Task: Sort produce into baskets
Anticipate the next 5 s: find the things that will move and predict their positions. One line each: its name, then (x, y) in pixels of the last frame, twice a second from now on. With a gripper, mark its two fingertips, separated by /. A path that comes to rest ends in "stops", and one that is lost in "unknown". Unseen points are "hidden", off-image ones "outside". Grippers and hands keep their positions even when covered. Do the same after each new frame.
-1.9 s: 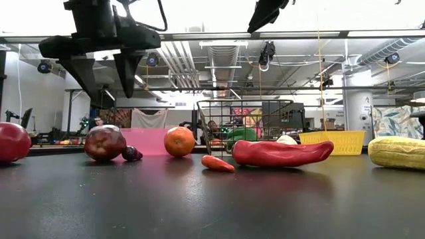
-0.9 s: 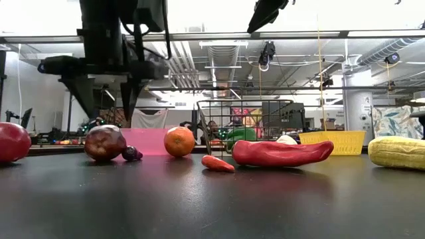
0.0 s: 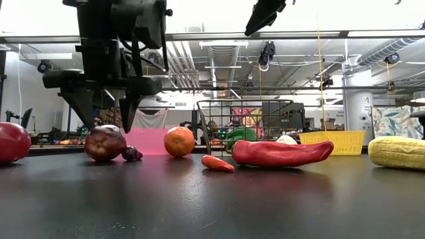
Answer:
dark red apple: (105, 143) (102, 143) (101, 139) (109, 118) (116, 97) (124, 109) (139, 113) (178, 55) (187, 16) (185, 8) (183, 7)
left gripper: (90, 130)/(127, 133) (87, 136)/(122, 142) (86, 137)/(119, 144) (94, 116)/(123, 121) (102, 95)/(127, 98) (111, 106)/(133, 110) (127, 110)/(146, 111) (174, 57)/(185, 51) (184, 17)/(189, 8) (183, 10)/(186, 0) (181, 10)/(184, 0)
right gripper: (245, 34)/(248, 36) (245, 34)/(248, 36) (245, 34)/(248, 36) (245, 34)/(248, 36) (245, 35)/(248, 37) (245, 35)/(248, 37) (243, 34)/(245, 36) (223, 17)/(224, 24) (223, 3)/(226, 4) (213, 0)/(216, 1) (200, 0)/(203, 3)

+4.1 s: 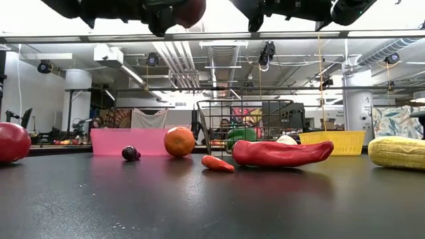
dark red apple: (187, 9) (185, 8) (182, 6) (180, 5) (174, 12) (168, 17) (164, 16) (163, 12) (162, 7) (161, 3) hidden
left gripper: (185, 10)/(189, 1) (182, 10)/(186, 0) (180, 10)/(183, 0) (178, 9)/(181, 0) (174, 15)/(180, 7) (170, 20)/(178, 13) (165, 19)/(171, 12) (163, 16)/(167, 9) (162, 11)/(165, 3) (160, 4)/(164, 0) (165, 0)/(168, 0)
right gripper: (224, 0)/(227, 0) (211, 0)/(214, 2) (197, 0)/(201, 4) (183, 0)/(187, 5) (178, 0)/(181, 11) (173, 0)/(176, 16) (170, 0)/(173, 17) (170, 0)/(173, 15) (170, 0)/(173, 8) (173, 0)/(175, 0) (188, 0)/(189, 0)

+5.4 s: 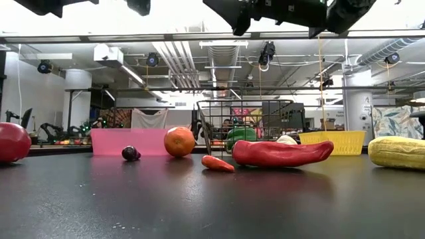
dark red apple: hidden (177, 1) (180, 1) (184, 1) (186, 3) (184, 8) (177, 41) (169, 81) (167, 107) (167, 110) (158, 114)
left gripper: (173, 0)/(175, 0) (177, 0)/(179, 0) (180, 2)/(182, 0) (184, 3)/(184, 0) (183, 13)/(183, 5) (174, 37)/(176, 19) (157, 38)/(160, 17) (138, 32)/(143, 11) (127, 29)/(132, 9) (126, 30)/(131, 11) (125, 27)/(131, 7)
right gripper: (203, 0)/(203, 1) (199, 0)/(201, 0) (195, 0)/(197, 0) (191, 0)/(193, 0) (186, 0)/(189, 2) (180, 0)/(185, 9) (172, 34)/(177, 43) (162, 76)/(169, 84) (160, 104)/(166, 109) (159, 107)/(165, 112) (149, 111)/(156, 117)

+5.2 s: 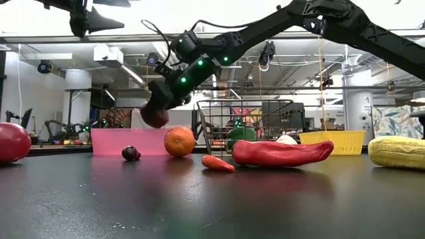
dark red apple: (154, 116) (153, 124) (155, 131) (156, 136) (157, 139) stops
left gripper: (124, 26)/(131, 5) (125, 26)/(131, 5) (125, 26)/(131, 5) (125, 26)/(132, 5) (129, 29)/(135, 7) (145, 42)/(152, 18) (145, 71)/(159, 51) (133, 105)/(156, 96) (124, 135)/(151, 138) (120, 149)/(144, 156) (121, 152)/(140, 158)
right gripper: (145, 112)/(152, 118) (145, 121)/(153, 126) (143, 126)/(156, 129) (146, 112)/(159, 114) (154, 90)/(166, 94) (185, 39)/(193, 49) (229, 15)/(231, 27) (263, 10)/(262, 16) (263, 1)/(262, 19) (263, 2)/(262, 20) (263, 5)/(262, 23)

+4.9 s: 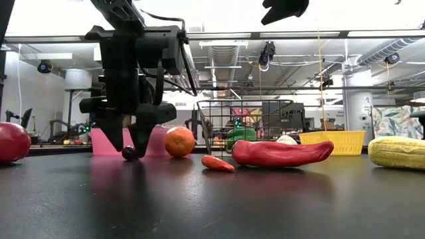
small purple eggplant: (131, 153) (132, 152) (138, 127) hidden hidden hidden hidden hidden (269, 59) (318, 90) (331, 114)
left gripper: (120, 152)/(141, 158) (126, 152)/(137, 156) (135, 126)/(141, 130) (205, 0)/(211, 0) outside outside outside outside (204, 28)/(208, 11) (203, 31)/(207, 14) (199, 36)/(205, 22)
right gripper: (263, 5)/(262, 23) (263, 6)/(262, 24) (264, 10)/(263, 27) (232, 0)/(232, 0) (224, 0)/(226, 0) (219, 0)/(221, 0) (216, 0)/(218, 0) (228, 15)/(230, 17) (261, 52)/(266, 57) (310, 89)/(316, 90) (321, 113)/(329, 112)

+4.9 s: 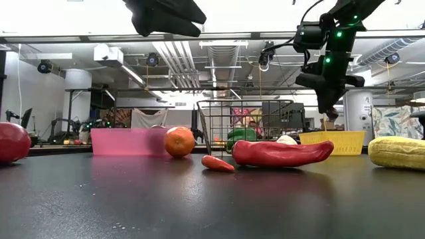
small purple eggplant: (331, 114) (332, 121) (336, 149) stops
left gripper: (200, 35)/(205, 21) (196, 40)/(202, 28) (195, 41)/(201, 31) (195, 42)/(200, 30) (193, 45)/(193, 29) (192, 54)/(190, 37) (199, 86)/(202, 79) (194, 94)/(199, 89) (187, 94)/(192, 90) stops
right gripper: (321, 113)/(329, 112) (320, 113)/(329, 112) (316, 112)/(326, 112) (310, 98)/(321, 101) (307, 76)/(315, 83) (308, 63)/(313, 72) (322, 86)/(326, 91) (314, 112)/(320, 117) (300, 138)/(310, 145) (301, 143)/(307, 149) (302, 147)/(303, 153)

